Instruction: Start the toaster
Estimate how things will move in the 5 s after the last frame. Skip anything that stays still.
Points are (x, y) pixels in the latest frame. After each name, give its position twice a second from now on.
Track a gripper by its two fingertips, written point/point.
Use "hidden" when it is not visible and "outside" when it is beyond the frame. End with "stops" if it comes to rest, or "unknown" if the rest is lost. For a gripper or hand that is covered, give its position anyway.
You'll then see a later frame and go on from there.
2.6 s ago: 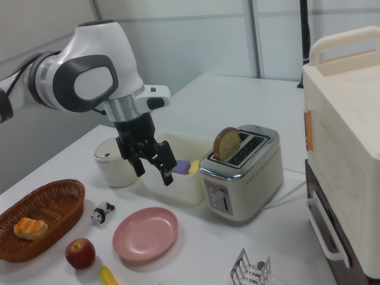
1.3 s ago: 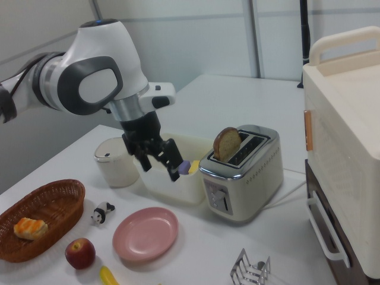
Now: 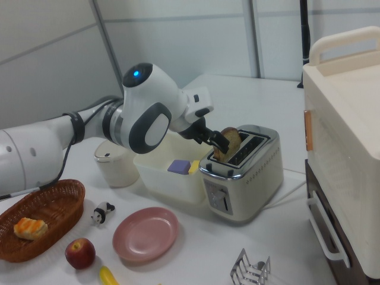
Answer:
slice of bread: (229, 153) (228, 143) (228, 132) (195, 137) (157, 150) (149, 178) (164, 157) (183, 141) (207, 135) (230, 131) (230, 140)
gripper: (225, 151)/(203, 142) (228, 152)/(214, 147) (223, 129)/(220, 128) (202, 95)/(199, 93) (154, 135)/(151, 134) (149, 163)/(147, 162) (151, 159)/(148, 159) (185, 115)/(182, 114) (212, 108)/(209, 107) (224, 123)/(221, 122) (232, 135)/(221, 130)

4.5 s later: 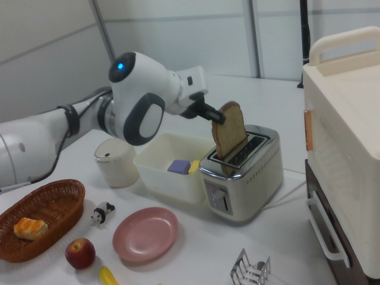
slice of bread: (230, 130) (230, 140) (231, 149) (231, 151) (231, 151) (231, 153) (232, 159) (232, 158) (232, 154) stops
toaster lever: (218, 195) (218, 195) (218, 195) (218, 195) (218, 195) (219, 196) (220, 204) (220, 203) (220, 198) (220, 194) (220, 194)
gripper: (223, 121)/(220, 120) (231, 134)/(222, 130) (230, 126)/(208, 116) (206, 154)/(182, 144) (203, 166)/(194, 164) (206, 182)/(206, 182) (217, 202)/(217, 202) (220, 212)/(220, 212) (221, 195)/(221, 194) (209, 178)/(207, 178) (170, 180)/(148, 172)

